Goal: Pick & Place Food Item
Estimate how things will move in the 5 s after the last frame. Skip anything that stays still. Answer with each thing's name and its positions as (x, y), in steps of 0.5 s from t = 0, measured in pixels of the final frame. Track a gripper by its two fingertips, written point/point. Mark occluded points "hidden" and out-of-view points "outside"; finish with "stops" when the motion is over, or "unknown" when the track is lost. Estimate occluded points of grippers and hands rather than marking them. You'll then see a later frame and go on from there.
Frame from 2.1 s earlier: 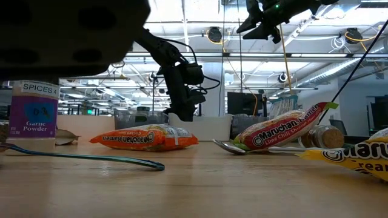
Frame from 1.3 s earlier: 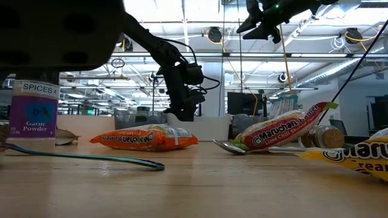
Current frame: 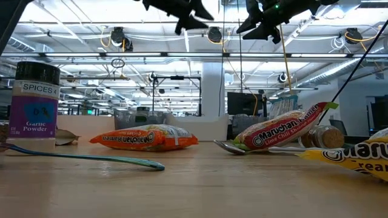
robot's left gripper: (210, 24)/(215, 16) (218, 12)/(222, 3) (197, 9)/outside outside (168, 9)/outside (135, 14)/(136, 1) (130, 18)/(130, 3) (126, 47)/(128, 35) (94, 61)/(99, 50) (57, 74)/(67, 65) (54, 100)/(67, 92)
robot's right gripper: (237, 33)/(243, 38) (237, 32)/(243, 38) (237, 33)/(243, 39) (235, 39)/(240, 46) (232, 35)/(236, 44) (229, 29)/(233, 39) (222, 17)/(225, 27) (201, 5)/(205, 16) (194, 8)/(199, 18) (194, 9)/(198, 19) (192, 2)/(193, 14)

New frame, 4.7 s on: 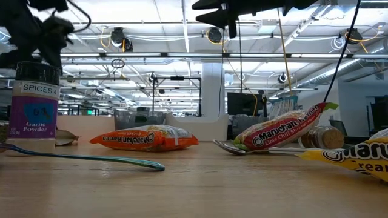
robot's left gripper: (50, 87)/(62, 79) (53, 106)/(66, 100) (42, 121)/(53, 117) (34, 128)/(48, 127) (33, 132)/(47, 131) (46, 132)/(59, 129) (55, 132)/(68, 128) (75, 128)/(88, 120) (54, 127)/(67, 123) (36, 127)/(51, 124) (33, 139)/(49, 136)
robot's right gripper: (193, 8)/(196, 19) (192, 0)/(193, 13) (192, 4)/(193, 16) (193, 6)/(194, 18) stops

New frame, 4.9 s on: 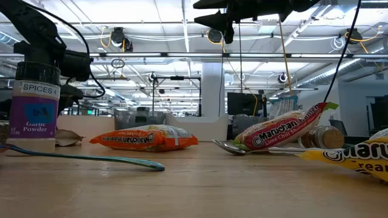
brown snack packet: (58, 137) (61, 137) (61, 137) (61, 137) (61, 137) (62, 138) (63, 138) (67, 138) (97, 124) (126, 104) (145, 77)
robot's left gripper: (29, 138)/(45, 135) (47, 139)/(63, 133) (51, 140)/(66, 135) (51, 142)/(66, 137) (51, 142)/(66, 137) (54, 141)/(64, 139) (59, 140)/(60, 139) (66, 136)/(67, 136) (110, 107)/(110, 107) (131, 78)/(131, 78) (146, 57)/(146, 57)

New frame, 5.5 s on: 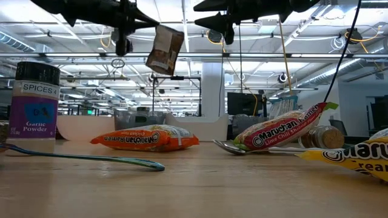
brown snack packet: (165, 50) (171, 34) (173, 24) (173, 23) (175, 21) (178, 20) (179, 19) (181, 24) (183, 25) (185, 26) (186, 27)
robot's left gripper: (160, 23)/(160, 23) (162, 5)/(162, 5) outside outside outside outside (165, 0)/outside (172, 1)/outside (180, 15)/outside (180, 16)/(182, 1) (181, 13)/(182, 6)
robot's right gripper: (194, 10)/(195, 22) (194, 5)/(195, 17) outside/(195, 12) outside/(184, 7) outside/(184, 6) (185, 1)/(184, 1) (184, 3)/(184, 3) (184, 5)/(184, 5) (185, 8)/(185, 8) stops

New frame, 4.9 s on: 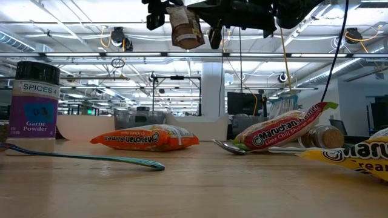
brown snack packet: (186, 27) (186, 28) (186, 28) (185, 29) (184, 32) (180, 38) (156, 61) (142, 84) (136, 99) (135, 107) (136, 114)
robot's left gripper: (181, 14)/(182, 5) (181, 14)/(182, 7) (181, 14)/(182, 7) (181, 12)/(182, 9) (182, 11)/(182, 11) (176, 19)/(176, 19) (155, 47)/(155, 47) (146, 66)/(146, 66) (141, 85)/(141, 85) (137, 89)/(137, 89) (140, 102)/(140, 102)
robot's right gripper: (188, 7)/(188, 7) (188, 7)/(188, 7) (188, 7)/(188, 7) (188, 7)/(188, 7) (188, 6)/(188, 7) (192, 5)/(190, 19) (196, 11)/(194, 26) (204, 10)/(203, 24) (206, 19)/(206, 31) stops

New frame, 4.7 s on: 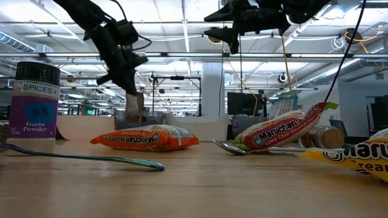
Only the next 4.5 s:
brown snack packet: (135, 110) (137, 117) stops
robot's left gripper: (137, 96)/(137, 96) (139, 102)/(139, 102) (137, 104)/(137, 104) (138, 111)/(138, 111) (135, 111)/(136, 111) (138, 109)/(140, 109) (141, 103)/(149, 100) (145, 81)/(153, 77) (146, 43)/(150, 35) (144, 33)/(147, 20)

